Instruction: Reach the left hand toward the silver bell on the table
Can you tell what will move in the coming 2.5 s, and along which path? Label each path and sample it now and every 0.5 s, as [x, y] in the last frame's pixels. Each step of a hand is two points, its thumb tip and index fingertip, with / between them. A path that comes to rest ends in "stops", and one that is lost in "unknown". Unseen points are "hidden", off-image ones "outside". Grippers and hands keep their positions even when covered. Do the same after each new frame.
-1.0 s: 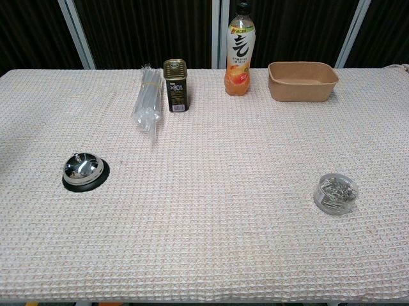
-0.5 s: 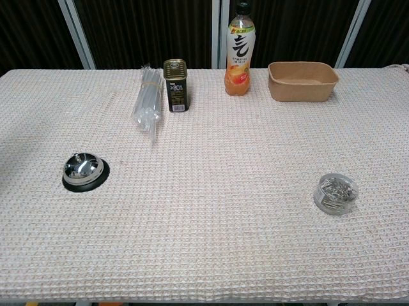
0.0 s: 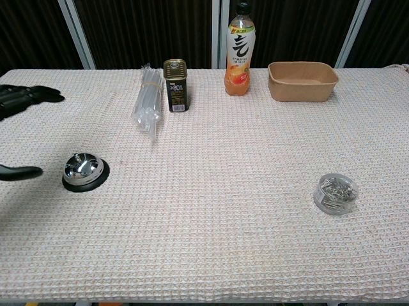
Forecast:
left robot hand: [41, 171]/[63, 99] [79, 203]/[101, 138] [84, 215]/[106, 151] [88, 209]/[110, 143] [88, 213]/[111, 146] [85, 223]/[109, 157]

